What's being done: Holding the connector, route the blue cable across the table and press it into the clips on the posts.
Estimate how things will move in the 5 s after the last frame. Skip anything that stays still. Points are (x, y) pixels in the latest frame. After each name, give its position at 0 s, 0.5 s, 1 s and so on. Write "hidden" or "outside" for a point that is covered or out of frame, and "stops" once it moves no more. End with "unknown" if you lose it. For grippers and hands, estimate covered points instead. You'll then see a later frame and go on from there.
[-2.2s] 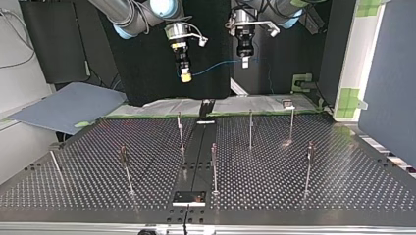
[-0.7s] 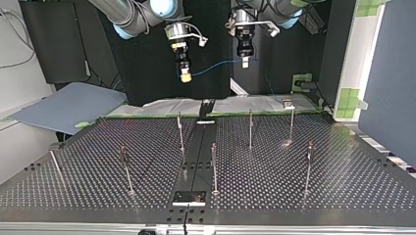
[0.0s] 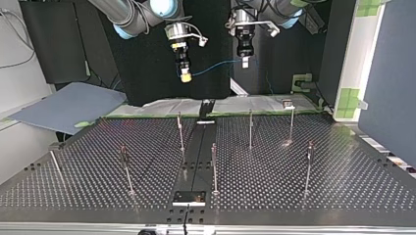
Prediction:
yellow connector: (187, 77) (187, 77) (187, 77) (187, 77) (187, 77) (187, 75) (189, 72) (189, 73) (189, 74) (196, 85) (206, 97)
blue cable: (239, 64) (239, 64) (239, 64) (239, 64) (239, 64) (240, 63) (241, 62) (242, 62) (243, 61) (247, 68) (252, 77)
robot's left gripper: (245, 67) (245, 67) (245, 67) (245, 67) (245, 67) (245, 67) (245, 67) (249, 62) (249, 62) (252, 71) (264, 82)
robot's right gripper: (187, 78) (187, 78) (187, 78) (187, 78) (187, 78) (188, 76) (189, 71) (189, 71) (188, 72) (197, 84) (207, 97)

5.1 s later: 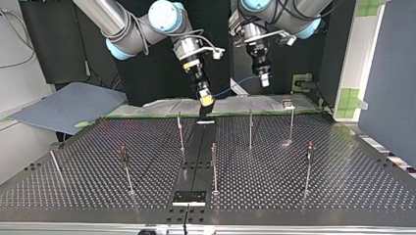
yellow connector: (207, 100) (214, 109) (222, 116) (230, 122) (238, 130) (244, 141) (248, 152) (250, 169) (252, 187) (253, 180) (253, 172)
blue cable: (254, 79) (261, 92) (273, 101) (282, 109) (291, 118) (296, 127) (299, 136) (301, 143) (303, 150) (302, 148) (299, 144)
robot's left gripper: (266, 85) (281, 100) (301, 110) (309, 122) (320, 133) (332, 144) (334, 152) (338, 161) (336, 167) (339, 162) (337, 157)
robot's right gripper: (208, 100) (215, 109) (222, 115) (230, 121) (239, 127) (244, 139) (248, 149) (250, 167) (252, 187) (253, 177) (254, 168)

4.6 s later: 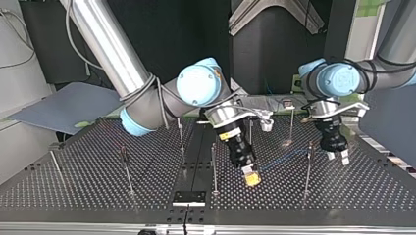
yellow connector: (253, 178) (253, 171) (251, 166) (248, 165) (243, 165) stops
blue cable: (302, 147) (299, 143) (297, 142) (295, 142) stops
robot's left gripper: (340, 161) (333, 155) (325, 142) (316, 130) (307, 129) (303, 142) (300, 149) (295, 158) (290, 163) (291, 163) (291, 156)
robot's right gripper: (253, 175) (254, 167) (250, 164) (248, 161) (242, 162) stops

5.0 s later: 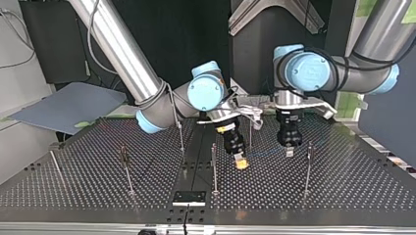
yellow connector: (242, 164) (239, 152) (235, 136) (232, 122) (226, 115) (220, 119) (213, 125) (207, 130) stops
blue cable: (292, 141) (289, 132) (284, 122) (280, 116) (277, 116) (274, 118) (272, 120) stops
robot's left gripper: (291, 156) (288, 140) (282, 123) (275, 117) (271, 114) (268, 119) (270, 128) (269, 131) (272, 140) (272, 131) (271, 123)
robot's right gripper: (242, 159) (239, 149) (234, 133) (233, 118) (226, 109) (219, 115) (213, 120) (207, 126) stops

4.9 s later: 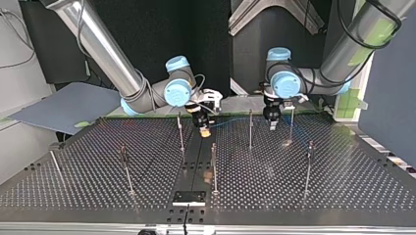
yellow connector: (206, 133) (206, 133) (206, 133) (204, 133) (203, 134) (203, 135) (203, 135) (202, 137) (199, 142) (193, 151) (183, 159)
blue cable: (269, 121) (268, 119) (268, 117) (267, 116) (266, 116) (266, 116) (266, 116) (266, 116) (264, 117) (261, 119) (257, 123)
robot's left gripper: (271, 125) (268, 114) (256, 108) (244, 108) (235, 116) (229, 120) (226, 122) (226, 124) (228, 128) (234, 134) (239, 144)
robot's right gripper: (206, 129) (207, 129) (207, 129) (204, 130) (204, 130) (204, 130) (204, 131) (203, 131) (200, 136) (195, 145) (187, 154)

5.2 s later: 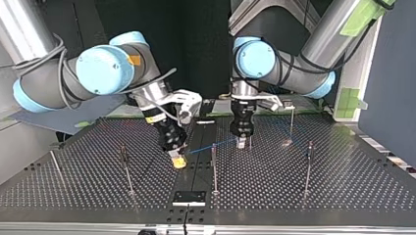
yellow connector: (180, 162) (175, 156) (174, 155) (168, 160) (157, 165) (155, 165) (155, 165) (154, 165) (147, 166) (144, 164) (142, 162)
blue cable: (255, 124) (253, 125) (251, 127) (250, 132) (248, 135) (247, 135) (247, 133) (245, 130) (243, 128) stops
robot's left gripper: (241, 147) (240, 154) (236, 159) (235, 168) (241, 180) (238, 173) (238, 166) (233, 150) (227, 135) (210, 127) (194, 129)
robot's right gripper: (184, 156) (178, 149) (178, 149) (172, 154) (161, 160) (160, 160) (159, 160) (159, 160) (152, 162) (149, 159) (146, 157)

